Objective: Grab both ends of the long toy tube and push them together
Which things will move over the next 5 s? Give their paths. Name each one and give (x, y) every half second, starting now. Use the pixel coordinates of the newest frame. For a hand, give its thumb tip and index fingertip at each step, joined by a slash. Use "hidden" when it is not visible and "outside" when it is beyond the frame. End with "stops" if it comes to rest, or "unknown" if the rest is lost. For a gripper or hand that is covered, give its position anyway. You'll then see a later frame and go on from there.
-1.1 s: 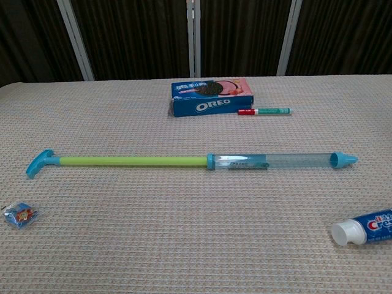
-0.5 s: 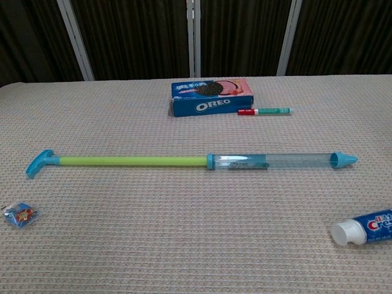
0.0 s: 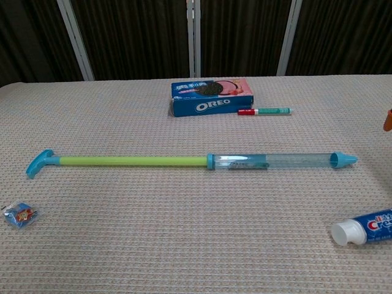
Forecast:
green and blue toy water pump tube: (192, 162) (192, 162) (192, 162) (191, 162) (190, 162) (188, 162) (186, 162) (186, 161) (186, 161) (188, 156) (188, 143)
left robot hand: outside outside outside outside (0, 146)/(3, 118) (22, 152)/(32, 131) (41, 159)/(53, 146) (44, 163)/(53, 152) (47, 163)/(53, 154) (50, 156)/(56, 148) (59, 142)/(65, 133)
right robot hand: (391, 156)/(386, 130) (361, 163)/(344, 138) (340, 166)/(327, 147) (329, 165)/(323, 154) (329, 164)/(323, 153) (325, 164)/(319, 152) (323, 163)/(317, 152) (323, 162)/(317, 151) (323, 161)/(318, 149) (323, 157)/(318, 145) (313, 150)/(307, 138)

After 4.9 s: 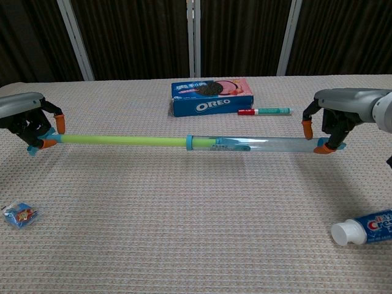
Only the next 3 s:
green and blue toy water pump tube: (187, 143) (192, 142) (197, 143) (201, 144) (203, 144) (204, 156) (204, 160)
left robot hand: (56, 142)/(61, 133) (74, 142)/(78, 134) (95, 143)/(100, 134) (113, 144)/(118, 135) (119, 144)/(125, 134) (87, 133)/(102, 97) (46, 115)/(60, 71)
right robot hand: (314, 151)/(309, 138) (306, 149)/(301, 138) (294, 150)/(290, 138) (284, 151)/(280, 139) (281, 150)/(276, 138) (312, 141)/(291, 105) (345, 123)/(320, 77)

